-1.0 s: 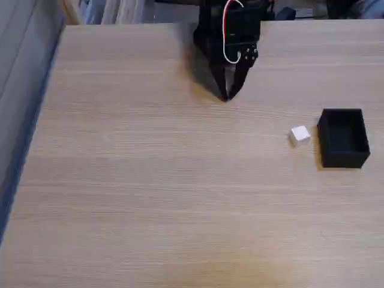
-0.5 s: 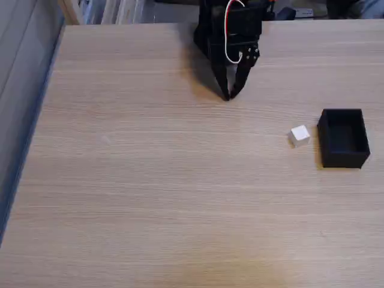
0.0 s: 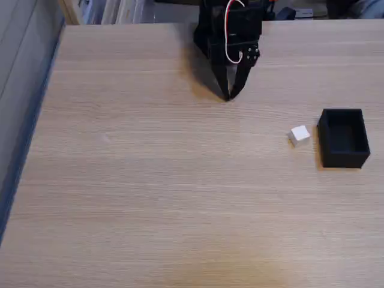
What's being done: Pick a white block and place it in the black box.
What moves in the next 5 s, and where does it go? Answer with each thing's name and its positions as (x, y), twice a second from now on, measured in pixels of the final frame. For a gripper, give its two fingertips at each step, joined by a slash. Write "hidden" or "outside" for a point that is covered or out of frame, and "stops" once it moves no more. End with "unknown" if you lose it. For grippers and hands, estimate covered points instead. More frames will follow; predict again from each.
gripper: (230, 98)/(230, 98) (230, 98)/(230, 98) (226, 97)/(226, 97) (237, 83)/(253, 81) (256, 85)/(284, 81) (267, 96)/(296, 93) (276, 108)/(305, 105) (286, 121)/(316, 118) (288, 134)/(318, 131) (285, 138)/(315, 135) (286, 143)/(314, 141)

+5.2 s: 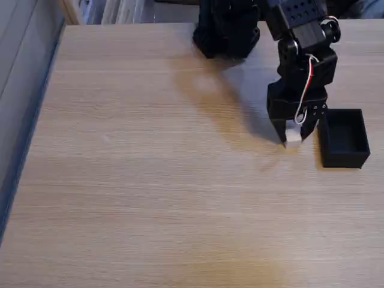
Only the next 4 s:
white block: (293, 139) (300, 129) (319, 103) (326, 115) (333, 127) (341, 139) stops
gripper: (286, 143)/(299, 142) (284, 140)/(294, 139) (312, 109)/(323, 105) (343, 103)/(354, 98) (349, 118)/(369, 110) (315, 111)/(315, 111) (239, 105)/(239, 105) (228, 99)/(228, 99) (229, 98)/(230, 98)

